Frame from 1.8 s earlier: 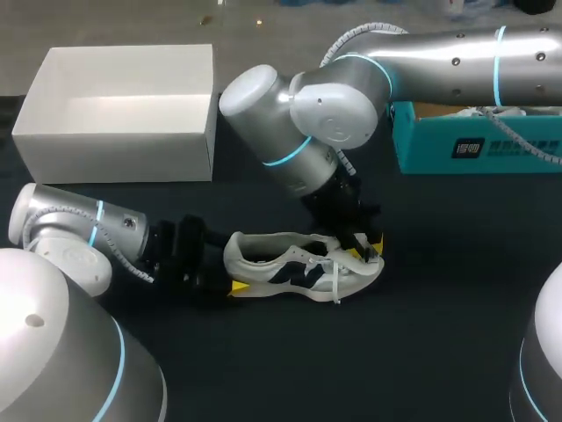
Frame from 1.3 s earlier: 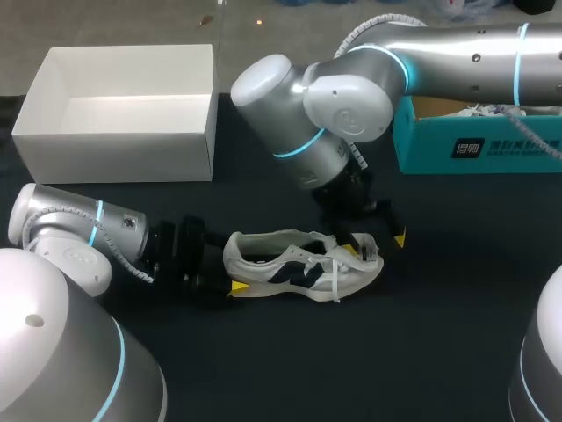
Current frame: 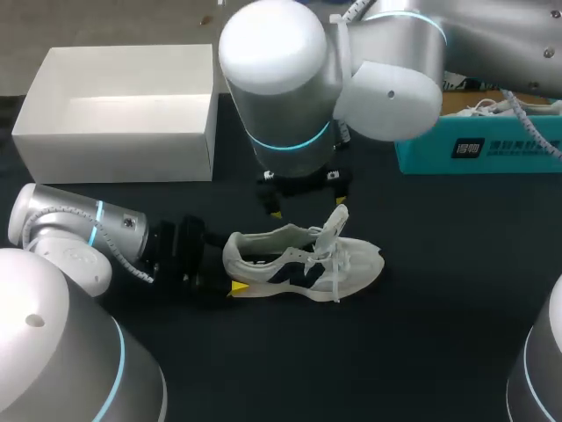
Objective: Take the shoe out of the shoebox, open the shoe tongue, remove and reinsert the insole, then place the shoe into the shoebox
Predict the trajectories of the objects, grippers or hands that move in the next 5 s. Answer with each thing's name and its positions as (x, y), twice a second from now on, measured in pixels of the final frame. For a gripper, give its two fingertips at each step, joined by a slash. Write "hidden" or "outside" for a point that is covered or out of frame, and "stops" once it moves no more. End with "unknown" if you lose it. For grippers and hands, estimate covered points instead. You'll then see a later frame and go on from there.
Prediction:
robot's right gripper: (283, 213)/(333, 201) (288, 220)/(335, 199) (267, 222)/(302, 187) (286, 219)/(298, 198) (286, 211)/(286, 211) (285, 228)/(285, 228) (275, 241)/(275, 241) (292, 247)/(292, 247) (289, 262)/(289, 262) (287, 258)/(288, 254) (288, 266)/(290, 250)

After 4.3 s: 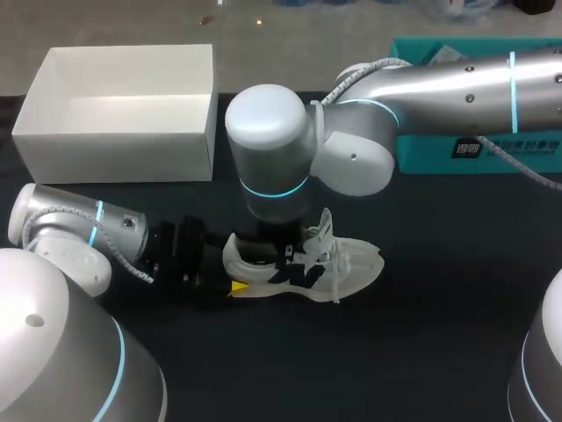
black insole with white logo: (300, 267) (300, 267) (300, 268) (300, 268) (300, 268) (299, 265) (302, 260) (302, 255) (302, 249) (293, 245) (282, 244)
robot's right gripper: (290, 260)/(290, 260) (286, 264)/(288, 248) (290, 271)/(292, 256) (290, 267)/(290, 266) (288, 263)/(288, 263) (289, 255)/(289, 254) (303, 246)/(303, 245) (305, 233)/(305, 232) (314, 228)/(314, 228) (297, 234)/(297, 234) (279, 240)/(281, 220)

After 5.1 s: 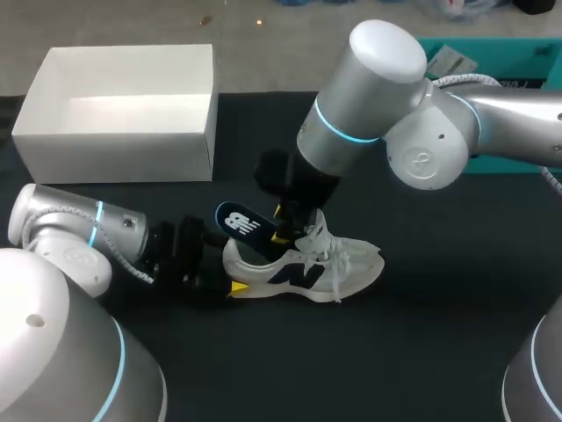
black insole with white logo: (280, 244) (277, 246) (276, 247) (273, 244) (268, 238) (264, 235) (255, 218) (252, 186) (254, 173) (256, 161) (255, 156)
robot's right gripper: (277, 241)/(279, 221) (269, 247)/(269, 231) (262, 243)/(263, 230) (260, 228)/(260, 227) (261, 229)/(261, 223) (265, 235)/(265, 231) (254, 211)/(255, 210) (246, 173)/(247, 172) (255, 154)/(256, 153) (256, 154)/(257, 153) (255, 148)/(256, 147)

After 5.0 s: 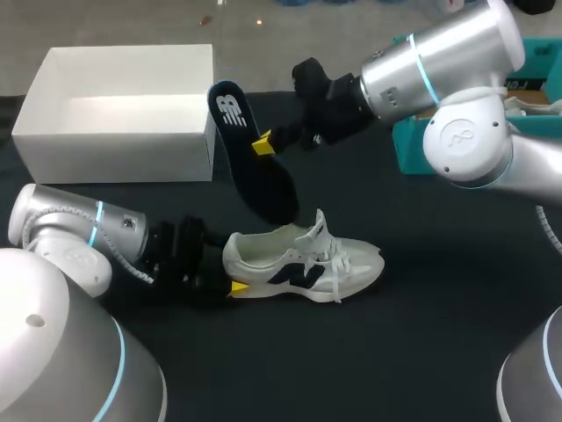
black insole with white logo: (255, 156) (280, 126) (335, 105) (368, 110) (389, 118) (396, 129) (393, 140) (378, 152) (376, 157) stops
robot's right gripper: (255, 148)/(256, 147) (282, 116)/(282, 115) (340, 95)/(340, 95) (383, 103)/(384, 103) (390, 103)/(391, 103) (400, 114)/(400, 114) (400, 133)/(400, 133) (385, 138)/(385, 138) (383, 145)/(383, 145) stops

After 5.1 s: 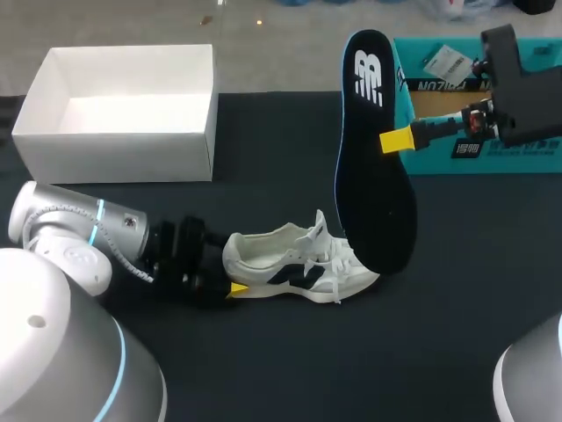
robot's left gripper: (247, 255)/(246, 288) (247, 254)/(245, 290) (242, 254)/(243, 288) (248, 248)/(248, 283) (247, 247)/(248, 283) (241, 241)/(242, 278) (233, 238)/(235, 276) (234, 237)/(236, 276) (238, 210)/(241, 249) (267, 211)/(266, 239) (289, 220)/(287, 249)

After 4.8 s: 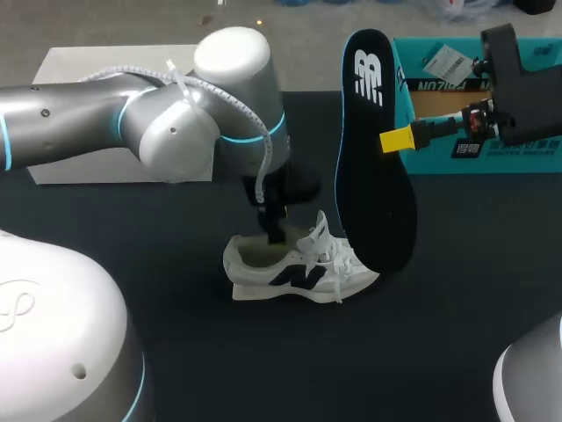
white sneaker: (304, 265) (302, 265) (301, 265) (284, 257) (276, 254) (279, 253) (280, 248) (281, 244) (289, 246) (296, 247) (297, 246)
robot's left gripper: (281, 220)/(280, 244) (297, 227)/(295, 249) (294, 246)/(294, 247) (281, 240)/(280, 241) (281, 235)/(279, 236) (280, 238)/(278, 238) (282, 229)/(281, 229) (297, 237)/(296, 236) (310, 235)/(308, 235) (315, 237)/(313, 237) (317, 240)/(304, 240)

